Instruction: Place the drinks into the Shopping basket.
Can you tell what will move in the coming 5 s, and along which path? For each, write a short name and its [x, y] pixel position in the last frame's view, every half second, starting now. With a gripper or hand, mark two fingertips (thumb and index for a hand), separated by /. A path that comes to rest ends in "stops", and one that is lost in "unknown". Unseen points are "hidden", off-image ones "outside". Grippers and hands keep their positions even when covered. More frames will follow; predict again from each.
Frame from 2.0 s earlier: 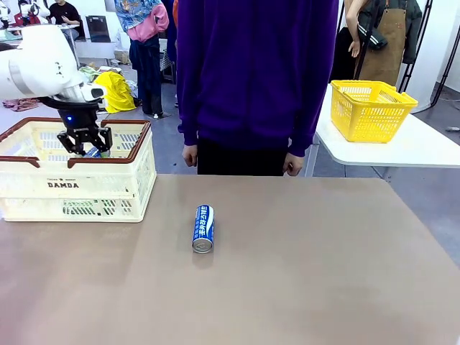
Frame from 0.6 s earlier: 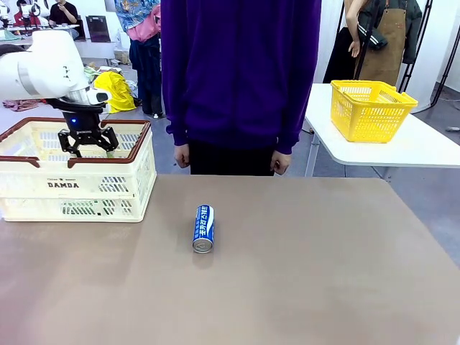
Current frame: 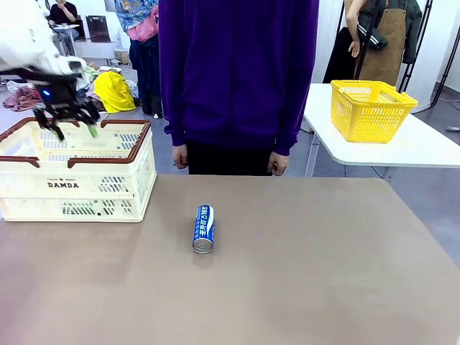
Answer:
robot's left gripper: [91, 134]/[61, 137] [44, 68]/[32, 93] [32, 69]/[46, 109] [29, 63]/[43, 103] [30, 65]/[44, 105] [30, 65]/[44, 105] [83, 70]/[80, 104] [167, 129]/[140, 142] [184, 145]/[154, 152] [196, 152]/[164, 157] [217, 175]/[182, 176]

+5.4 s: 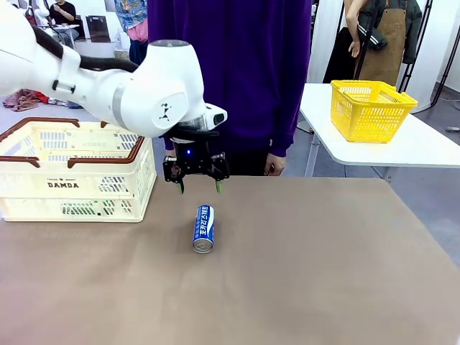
blue and white drink can: [203, 229] [203, 229] [203, 229] [203, 229] [203, 229] [201, 210] [196, 179] [193, 155] [186, 146] [131, 114] [98, 108]
robot's left gripper: [218, 191]/[184, 191] [218, 211]/[185, 212] [218, 226]/[187, 224] [220, 228]/[189, 225] [214, 230]/[194, 228] [214, 230]/[195, 228] [210, 190]/[190, 190] [205, 157]/[183, 158] [207, 157]/[186, 158] [140, 96]/[119, 97] [104, 121]/[86, 117]

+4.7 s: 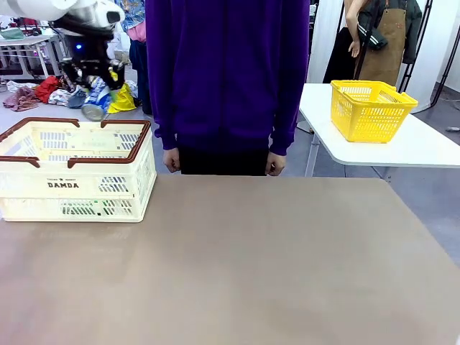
blue and white drink can: [98, 98] [97, 115] [96, 132] [97, 150] [102, 170] [106, 175] [110, 180] [110, 185] [109, 187] stops
robot's left gripper: [112, 103]/[92, 100] [107, 133]/[89, 130] [108, 138]/[90, 136] [111, 149]/[94, 147] [116, 171]/[100, 169] [124, 178]/[108, 176] [125, 176]/[108, 175] [129, 173]/[105, 171] [130, 168]/[102, 167] [114, 142]/[85, 143] [95, 91]/[74, 104]

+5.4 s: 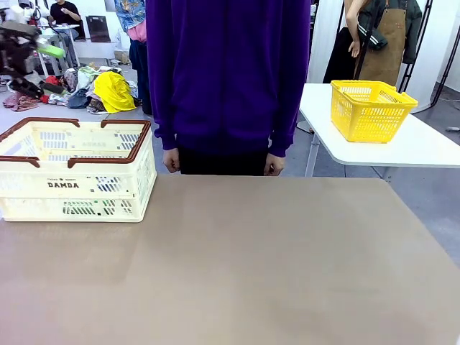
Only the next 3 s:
blue and white drink can: [107, 188] [111, 188] [115, 188] stops
human hand on the left: [178, 170]/[172, 172] [173, 170]/[167, 172] [169, 169]/[163, 171] [127, 144]/[120, 139] [90, 122]/[86, 115] [98, 127]/[101, 125] [105, 132]/[105, 127]
robot's left gripper: [56, 55]/[63, 90] [4, 70]/[34, 109] [13, 87]/[39, 124] stops

